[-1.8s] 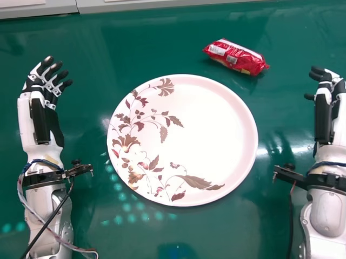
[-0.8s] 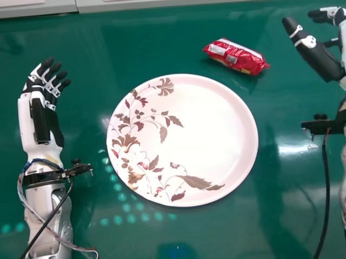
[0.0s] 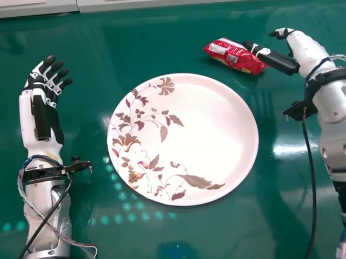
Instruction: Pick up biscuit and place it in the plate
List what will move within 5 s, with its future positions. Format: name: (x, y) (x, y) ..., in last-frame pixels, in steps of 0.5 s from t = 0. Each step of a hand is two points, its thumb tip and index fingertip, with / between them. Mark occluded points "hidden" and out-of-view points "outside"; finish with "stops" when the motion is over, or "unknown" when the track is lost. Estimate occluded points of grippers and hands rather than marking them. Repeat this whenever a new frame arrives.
left robot hand: (39, 78)/(52, 57) (38, 78)/(52, 56) (38, 77)/(52, 55) (38, 77)/(53, 55) (37, 77)/(52, 55) (35, 77)/(48, 54) (33, 76)/(45, 54) (32, 77)/(45, 55) (31, 77)/(45, 55) (29, 77)/(44, 55) (28, 77)/(43, 55)
right robot hand: (245, 44)/(270, 35) (237, 57)/(264, 43) (233, 64)/(260, 45) (232, 63)/(258, 40) (232, 63)/(256, 39) (232, 65)/(255, 43) (233, 67)/(255, 47) (229, 69)/(253, 50) (232, 52)/(249, 48) (232, 49)/(249, 42) (230, 51)/(252, 35)

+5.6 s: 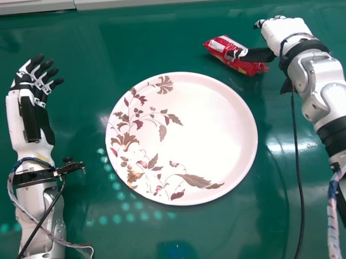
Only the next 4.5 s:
red biscuit packet: (236, 56) (236, 56) (236, 55) (236, 52) (238, 46) (227, 26) (201, 52) (189, 89) (188, 112) (187, 124)
left robot hand: (26, 77)/(42, 56) (23, 79)/(39, 58) (21, 82)/(37, 59) (21, 83)/(36, 61) (21, 79)/(40, 60) (26, 61)/(48, 49) (29, 55)/(51, 44) stops
right robot hand: (228, 53)/(255, 27) (221, 63)/(247, 39) (218, 65)/(242, 45) (221, 57)/(242, 42) (225, 46)/(244, 35) (209, 24)/(232, 11) (183, 52)/(204, 34) (172, 90)/(191, 69) (171, 113)/(189, 92) (170, 138)/(177, 97)

